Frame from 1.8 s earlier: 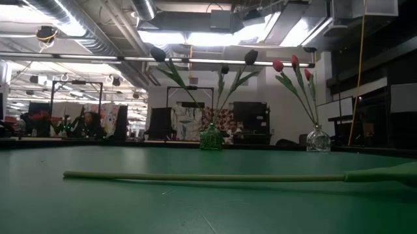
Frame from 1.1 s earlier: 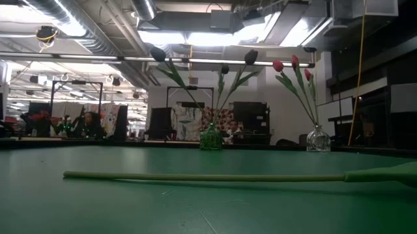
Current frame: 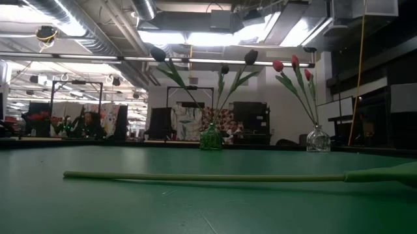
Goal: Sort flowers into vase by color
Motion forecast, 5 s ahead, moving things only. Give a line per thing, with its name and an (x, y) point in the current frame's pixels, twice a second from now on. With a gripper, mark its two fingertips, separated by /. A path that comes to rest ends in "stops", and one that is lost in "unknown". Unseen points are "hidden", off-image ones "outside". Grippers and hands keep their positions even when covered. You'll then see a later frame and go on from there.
robot's left gripper: outside outside outside outside outside outside outside outside outside outside (302, 66)/(321, 51)

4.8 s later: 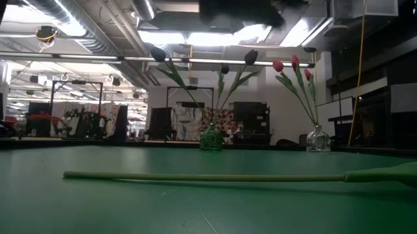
black tulip with green stem: (287, 177) (287, 177) (287, 177) (285, 178) (283, 156) (306, 67) hidden hidden hidden (296, 8) (294, 12)
robot's left gripper: (283, 22)/(299, 2) (347, 96)/(376, 82) (342, 152)/(368, 154) (347, 208)/(365, 216) (337, 178)/(338, 178) (298, 51)/(299, 50) outside outside outside outside outside

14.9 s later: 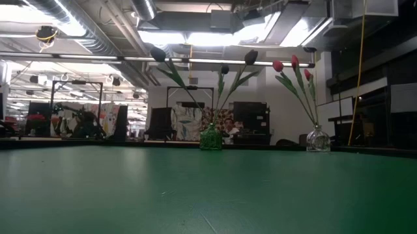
black tulip with green stem: hidden hidden hidden hidden hidden hidden hidden (407, 104) (406, 102) (391, 79) (385, 62)
robot's right gripper: outside outside outside outside outside outside outside outside outside outside (357, 71)/(357, 71)

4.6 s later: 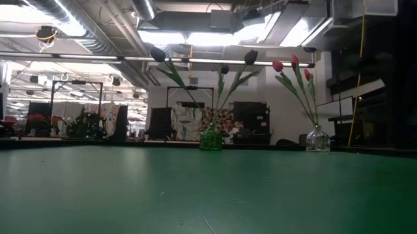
black tulip with green stem: (388, 73) (384, 59) (342, 35) (306, 20) (282, 17) (271, 18) (271, 13) (256, 7) (242, 20) hidden hidden
robot's left gripper: outside outside outside (229, 7)/outside (230, 5)/outside (229, 8)/outside (231, 15)/(231, 14) (230, 16)/(230, 16) (222, 36)/(222, 36) (227, 5)/(227, 5) outside
robot's right gripper: (401, 129)/(401, 129) (353, 60)/(353, 60) (323, 29)/(323, 29) (284, 21)/(284, 21) (262, 15)/(262, 15) (251, 15)/(251, 15) (246, 12)/(246, 12) (245, 11)/(240, 9) outside outside outside

